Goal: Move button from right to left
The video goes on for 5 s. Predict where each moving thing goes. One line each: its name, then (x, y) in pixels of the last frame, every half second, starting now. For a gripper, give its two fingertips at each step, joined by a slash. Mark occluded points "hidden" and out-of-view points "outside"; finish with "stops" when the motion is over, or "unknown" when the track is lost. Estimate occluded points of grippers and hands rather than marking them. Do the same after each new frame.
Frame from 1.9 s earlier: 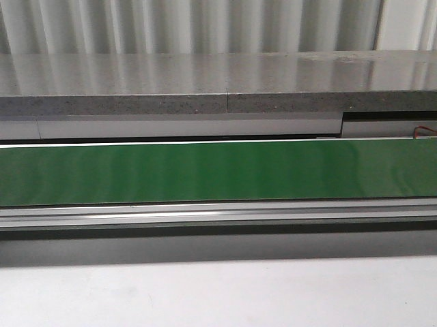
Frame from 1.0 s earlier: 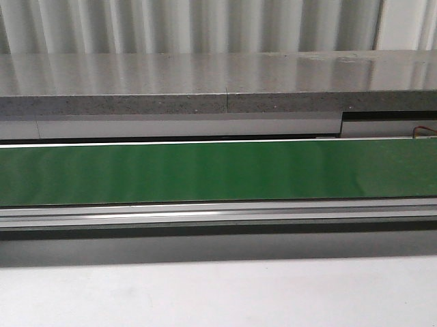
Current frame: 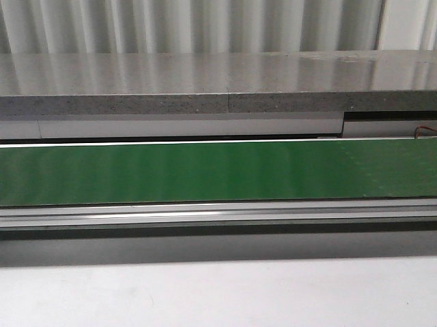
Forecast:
yellow and blue push button: hidden hidden hidden hidden hidden (434, 102) (420, 128) (395, 148) (370, 150) (347, 150) (323, 151)
robot's right gripper: outside outside outside outside outside outside outside (430, 101)/outside outside outside outside

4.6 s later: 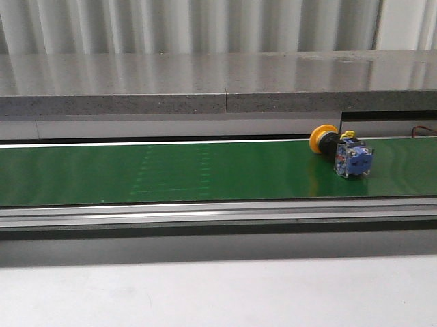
yellow and blue push button: (342, 151) (318, 151) (295, 152) (272, 152) (249, 153) (225, 154) (202, 154) (178, 155) (153, 155) (136, 156) (99, 128)
robot's left gripper: outside outside outside outside outside outside outside (52, 136)/(114, 119) (124, 154)/(182, 141) (112, 184)/(160, 178) (97, 154)/(120, 154)

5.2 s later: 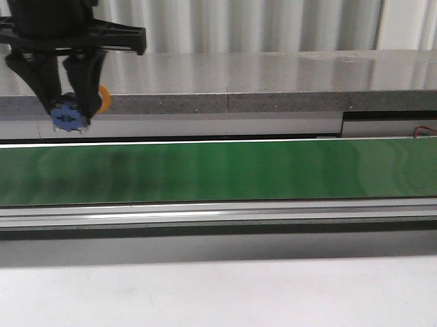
robot's left gripper: (65, 128)/(89, 130) outside outside outside outside outside outside outside outside outside outside

